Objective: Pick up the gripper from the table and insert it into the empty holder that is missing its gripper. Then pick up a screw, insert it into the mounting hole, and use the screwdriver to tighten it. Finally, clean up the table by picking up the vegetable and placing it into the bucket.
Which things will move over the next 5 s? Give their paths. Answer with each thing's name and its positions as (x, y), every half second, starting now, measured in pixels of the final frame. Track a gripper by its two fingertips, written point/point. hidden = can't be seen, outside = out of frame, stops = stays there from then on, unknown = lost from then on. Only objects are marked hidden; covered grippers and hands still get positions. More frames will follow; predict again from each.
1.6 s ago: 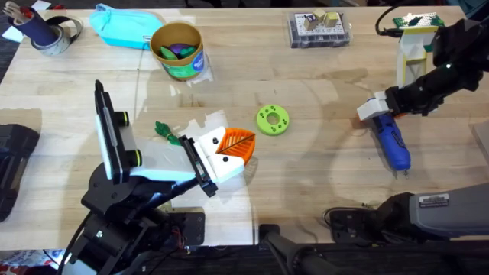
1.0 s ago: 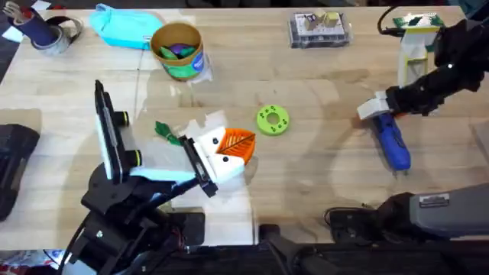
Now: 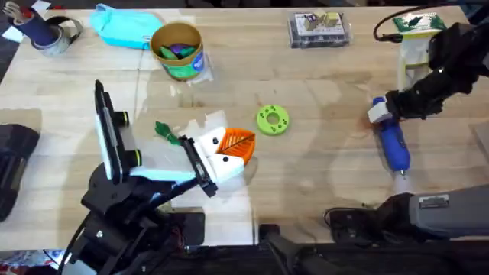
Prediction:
blue electric screwdriver: (391, 135) (395, 123) (395, 89) (359, 47) (291, 46) (246, 53) (214, 57) (207, 56) (206, 59) stops
robot's right gripper: (374, 124)/(390, 122) (384, 122)/(384, 122) (410, 59)/(410, 59) (355, 8)/(355, 8) (271, 10)/(271, 10) (205, 39)/(205, 39) (190, 28)/(190, 28) (185, 38)/(185, 38) (184, 42)/(184, 42) (183, 46)/(183, 46) (183, 46)/(183, 46)

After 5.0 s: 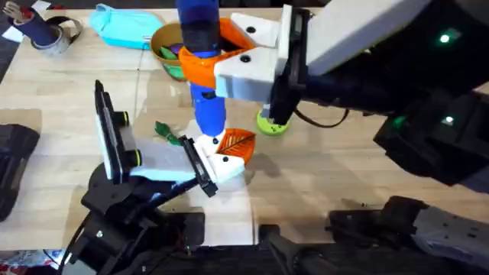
blue electric screwdriver: (204, 62) (204, 62) (205, 62) (205, 62) (204, 63) (204, 64) (203, 65) (202, 66) (206, 51) (230, 40) (287, 36)
robot's right gripper: (183, 46)/(183, 46) (183, 46)/(183, 46) (184, 49)/(184, 49) (183, 43)/(183, 43) (185, 44)/(185, 44) (183, 50)/(183, 50) (183, 50)/(183, 50) (182, 53)/(182, 53) (183, 50)/(183, 50) (189, 7)/(189, 7) (276, 15)/(276, 15)

